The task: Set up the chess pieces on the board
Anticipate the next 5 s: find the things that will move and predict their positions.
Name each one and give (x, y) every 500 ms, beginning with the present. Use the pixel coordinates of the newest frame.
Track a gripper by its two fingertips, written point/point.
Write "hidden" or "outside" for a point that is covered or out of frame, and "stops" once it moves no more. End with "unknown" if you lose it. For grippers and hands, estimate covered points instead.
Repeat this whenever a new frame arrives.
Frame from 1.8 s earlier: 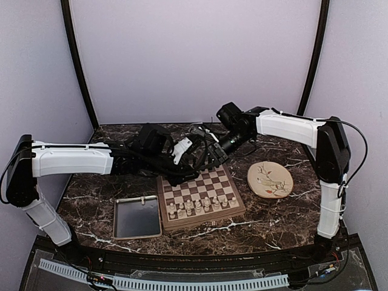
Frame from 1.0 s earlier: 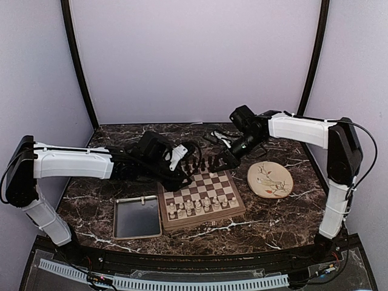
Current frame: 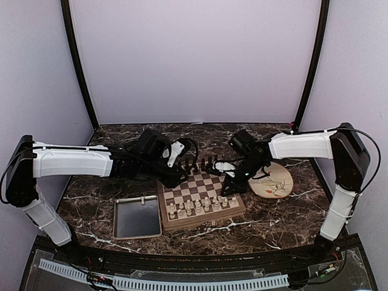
robot's left gripper: (180, 172)/(188, 178) (179, 173)/(187, 178) (170, 175)/(178, 181) (151, 186)/(160, 190) (151, 187)/(160, 191) (151, 187)/(161, 191) (151, 187)/(161, 192) (152, 188)/(161, 192) (148, 189)/(158, 192) (136, 199)/(145, 200) (139, 203)/(145, 203)
robot's right gripper: (222, 194)/(223, 192) (221, 196)/(222, 194) (217, 190)/(217, 187) (220, 188)/(220, 184) (222, 193)/(222, 189) (223, 197)/(223, 193) (223, 199)/(223, 194) (222, 197)/(222, 194) (219, 193)/(219, 189) (219, 185)/(220, 181) (220, 186)/(221, 182)

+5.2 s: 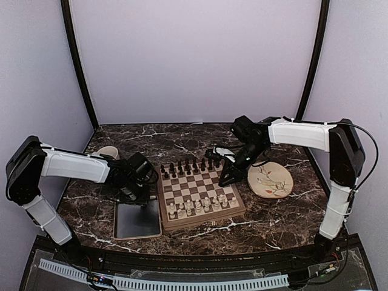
white pawn: hidden hidden (181, 191) (188, 187) (190, 187) hidden (198, 164) (201, 161) hidden hidden (216, 168)
robot's left gripper: (143, 202)/(145, 202) (154, 200)/(156, 200) (181, 196)/(182, 196) (186, 193)/(187, 192) (187, 193)/(187, 192) (185, 193)/(186, 191) (173, 168)/(177, 170) (192, 153)/(195, 158) (199, 155)/(202, 160) (200, 158)/(201, 160) (206, 160)/(207, 161)
robot's right gripper: (220, 185)/(221, 181) (218, 182)/(218, 177) (200, 184)/(198, 176) (196, 190)/(192, 179) (192, 196)/(188, 186) (190, 193)/(188, 188) (197, 173)/(196, 169) (201, 164)/(201, 162) (201, 164)/(201, 163) (202, 165)/(201, 163) (222, 172)/(221, 164)

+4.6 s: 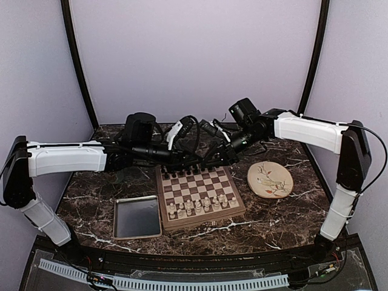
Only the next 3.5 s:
white pawn: hidden (216, 168) (230, 182) (231, 193) stops
robot's left gripper: (200, 159)/(202, 160) (209, 162)/(210, 163) (231, 179)/(231, 181) (229, 191)/(230, 193) (230, 192)/(231, 194) (230, 193)/(231, 196) (234, 180)/(237, 186) (181, 118)/(192, 126)
robot's right gripper: (202, 166)/(202, 164) (236, 169)/(237, 161) (258, 170)/(263, 165) (257, 168)/(263, 162) (257, 168)/(262, 162) (257, 168)/(262, 162) (257, 160)/(262, 154) (270, 119)/(283, 111)

